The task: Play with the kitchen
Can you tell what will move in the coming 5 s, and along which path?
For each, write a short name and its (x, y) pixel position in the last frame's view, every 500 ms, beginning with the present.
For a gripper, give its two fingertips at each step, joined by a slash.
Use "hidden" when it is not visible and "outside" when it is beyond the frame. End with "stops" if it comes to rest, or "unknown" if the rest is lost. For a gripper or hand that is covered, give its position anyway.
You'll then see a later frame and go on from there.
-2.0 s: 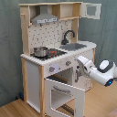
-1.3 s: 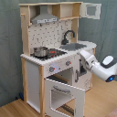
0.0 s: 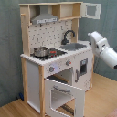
gripper: (89, 35)/(89, 43) (94, 29)/(94, 38) (99, 25)/(99, 34) (104, 22)/(104, 31) (110, 18)/(110, 28) (115, 15)/(115, 26) outside outside outside outside outside

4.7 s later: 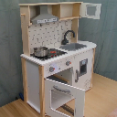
gripper: outside outside outside outside outside outside outside outside (115, 5)/(115, 5) (109, 8)/(109, 8) (102, 10)/(102, 10)

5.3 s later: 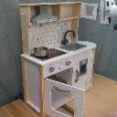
white toy microwave door: (89, 11) (86, 11) (83, 11) (80, 11) (77, 11) (75, 11) (73, 11) (71, 11) stops
gripper: (97, 12)/(97, 12) (90, 12)/(90, 12) (85, 11)/(85, 11) (79, 12)/(79, 12) (75, 11)/(75, 11) (72, 11)/(72, 11) (68, 11)/(68, 11) (66, 11)/(66, 11) (69, 12)/(69, 12) (65, 15)/(65, 15) (67, 11)/(67, 11)

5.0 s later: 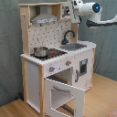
gripper: (67, 11)/(67, 11) (69, 10)/(69, 10) (71, 9)/(71, 9) (71, 6)/(72, 12) (72, 4)/(74, 15) (74, 7)/(76, 17) (73, 11)/(76, 20) (71, 19)/(74, 27) (68, 30)/(72, 37) (67, 37)/(71, 44) (67, 43)/(72, 48)

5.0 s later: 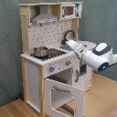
gripper: (67, 43)/(72, 48) (69, 48)/(74, 53) (71, 52)/(76, 57) (73, 56)/(77, 61) (75, 58)/(78, 64) (76, 59)/(78, 66) (76, 59)/(78, 67) (76, 58)/(77, 67) (76, 58)/(76, 67) (76, 59)/(76, 68) (76, 60)/(76, 69)

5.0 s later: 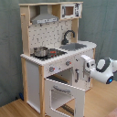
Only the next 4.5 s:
gripper: (76, 60)/(76, 69) (75, 60)/(75, 68) (73, 59)/(74, 67) (71, 59)/(73, 67) (68, 60)/(70, 68) (67, 62)/(68, 66) (67, 63)/(67, 63) stops

